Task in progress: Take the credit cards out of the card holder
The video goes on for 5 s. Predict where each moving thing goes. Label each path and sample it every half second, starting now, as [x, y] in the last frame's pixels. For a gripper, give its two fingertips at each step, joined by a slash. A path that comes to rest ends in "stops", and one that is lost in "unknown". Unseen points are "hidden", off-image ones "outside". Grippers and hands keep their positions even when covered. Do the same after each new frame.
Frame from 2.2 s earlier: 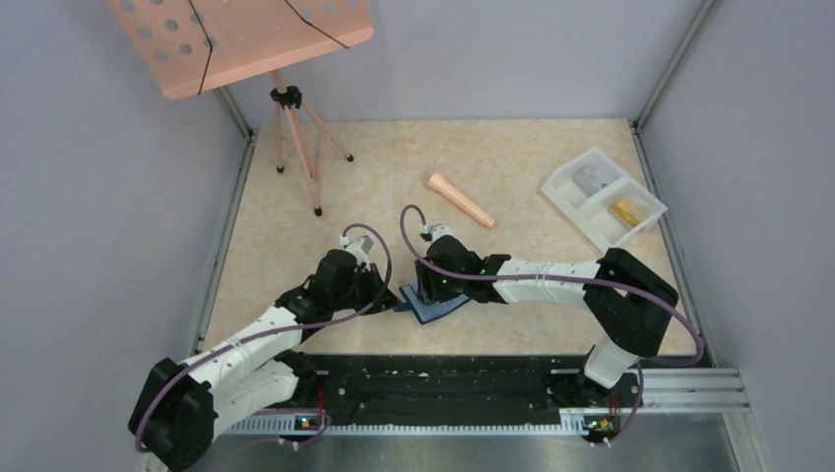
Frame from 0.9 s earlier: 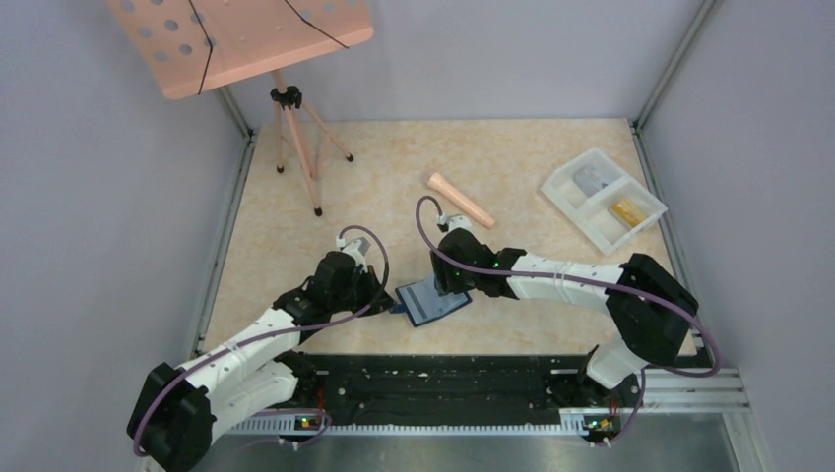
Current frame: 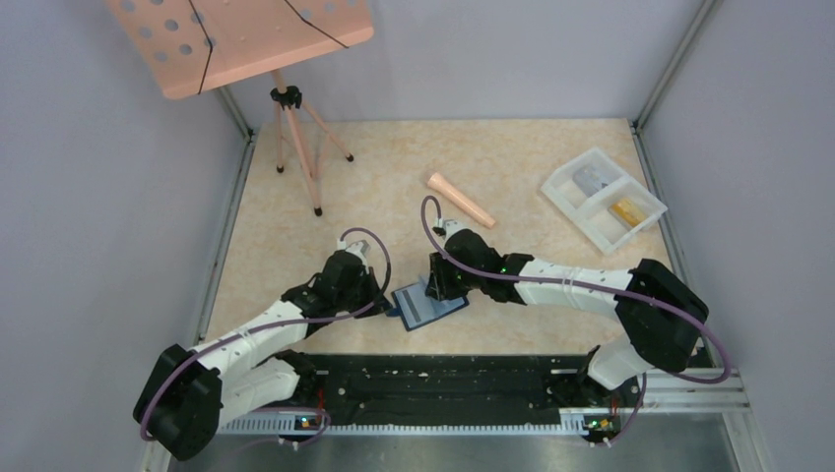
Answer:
robot's right gripper: [427, 292]/[434, 289] [425, 291]/[429, 290] [426, 289]/[429, 289] [424, 288]/[429, 286] [417, 293]/[435, 289] [410, 297]/[430, 291] [409, 301]/[430, 294] [416, 299]/[434, 293] [419, 296]/[438, 289] [422, 292]/[442, 286] [424, 290]/[443, 284]

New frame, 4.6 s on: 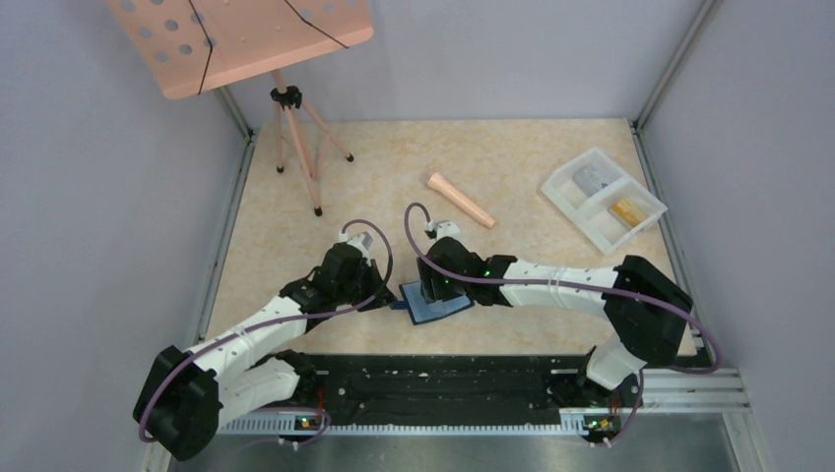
robot's left gripper: [395, 299]/[395, 299] [393, 299]/[393, 299] [389, 286]/[397, 284] [399, 291]/[407, 288] [399, 297]/[407, 295] [406, 293]/[415, 290] [411, 293]/[419, 291] [411, 296]/[420, 293] [415, 296]/[424, 292] [420, 296]/[428, 293] [426, 296]/[426, 296]
robot's right gripper: [423, 291]/[443, 284] [426, 291]/[442, 286] [425, 294]/[434, 291] [426, 290]/[430, 289] [447, 280]/[455, 278] [440, 278]/[448, 277] [444, 288]/[451, 287] [444, 295]/[450, 295] stops

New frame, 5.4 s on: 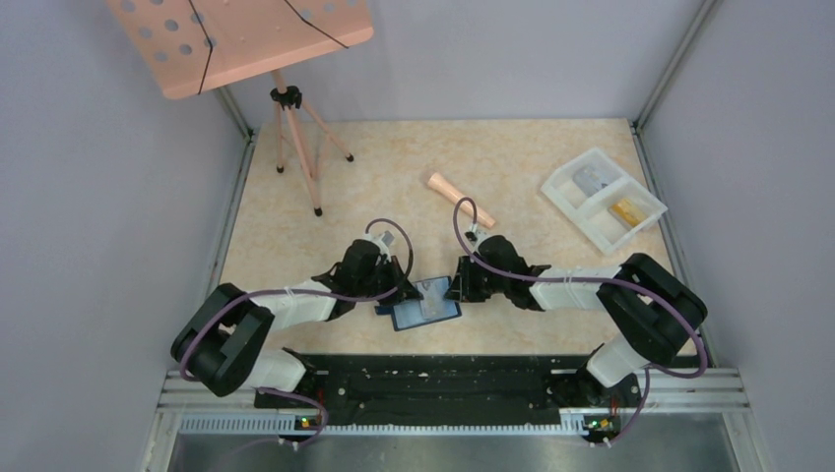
silver credit card: [432, 300] [418, 302] [418, 309] [422, 316] [428, 323] [430, 322] [436, 305] [472, 243] [546, 171] [576, 170] [591, 179]
robot's left gripper: [422, 296]/[422, 296] [411, 296]/[411, 296] [404, 294]/[404, 294] [416, 311]/[416, 311] [421, 315]/[421, 315] [421, 315]/[421, 315] [406, 295]/[427, 298] [365, 259]/[398, 264] [341, 254]/[379, 259] [334, 251]/[373, 256] [331, 251]/[369, 255]
robot's right gripper: [445, 296]/[449, 295] [447, 295]/[452, 295] [445, 288]/[451, 284] [439, 303]/[441, 295] [429, 301]/[429, 296] [430, 303]/[430, 303] [434, 289]/[434, 289] [478, 231]/[478, 231] [564, 164]/[564, 164] [600, 164]/[600, 164] [603, 166]/[603, 166]

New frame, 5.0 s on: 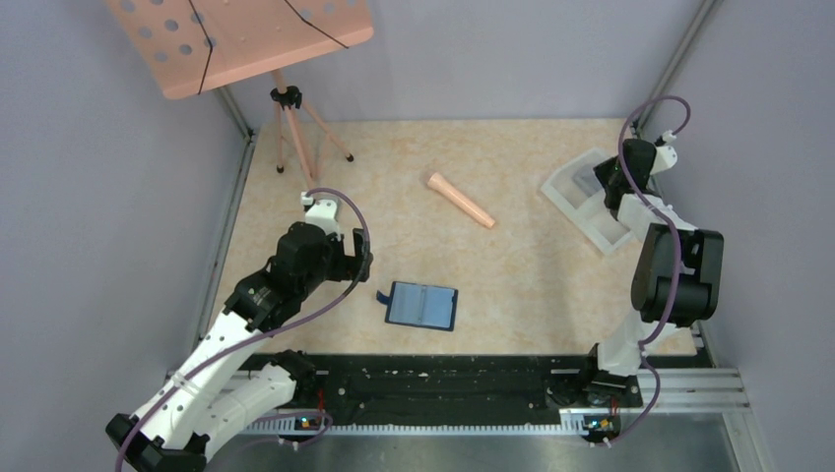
robot's right gripper: [603, 167]/[603, 167] [607, 161]/[607, 161] [605, 164]/[605, 164] [603, 167]/[603, 167] [604, 162]/[606, 165] [603, 165]/[604, 167] [604, 168]/[604, 168] [605, 167]/[606, 168] [608, 167]/[609, 170] [608, 156]/[611, 160] [555, 159]/[559, 162]

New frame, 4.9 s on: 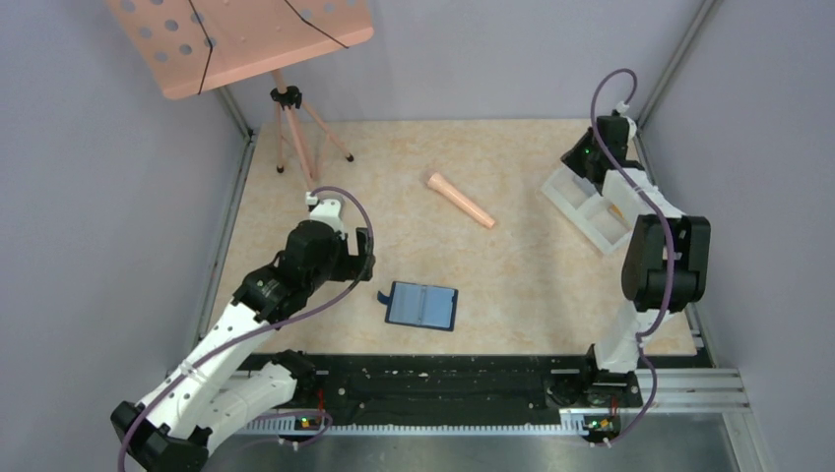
dark blue card holder: [421, 306] [421, 306] [429, 307] [442, 307] stops
robot's left gripper: [334, 255]/[372, 258] [359, 292]/[390, 289] [387, 299]/[397, 298] [402, 310]/[402, 310] [408, 306]/[408, 306] stops
robot's right gripper: [562, 158]/[566, 161] [501, 218]/[508, 221] [491, 237]/[498, 239] [457, 266]/[469, 266] [425, 308]/[444, 305] [423, 307]/[441, 304] [423, 309]/[440, 306] [421, 309]/[440, 305] [429, 306]/[444, 304] [448, 298]/[466, 295] [426, 289]/[441, 286]

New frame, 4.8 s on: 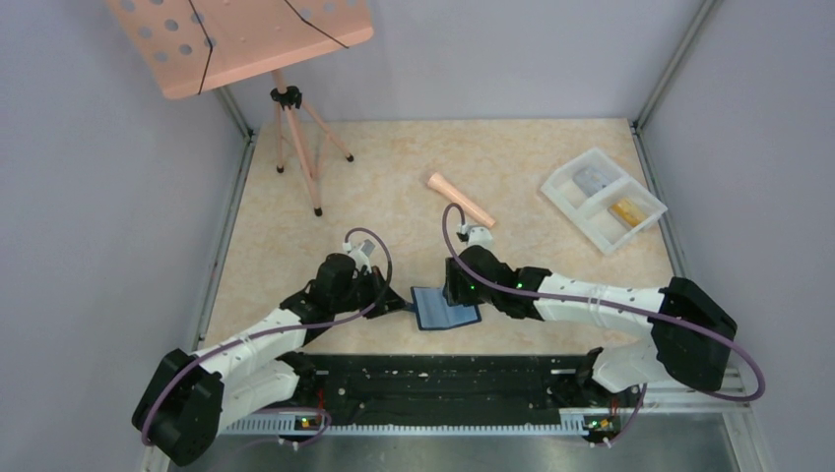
robot's right gripper: [444, 292]/[461, 289] [419, 293]/[433, 291] [422, 302]/[438, 298] [422, 305]/[438, 301] [425, 304]/[441, 300] [421, 306]/[439, 302] [427, 304]/[443, 301] [451, 298]/[467, 294] [426, 290]/[441, 286] [418, 301]/[433, 297] [421, 302]/[433, 299]

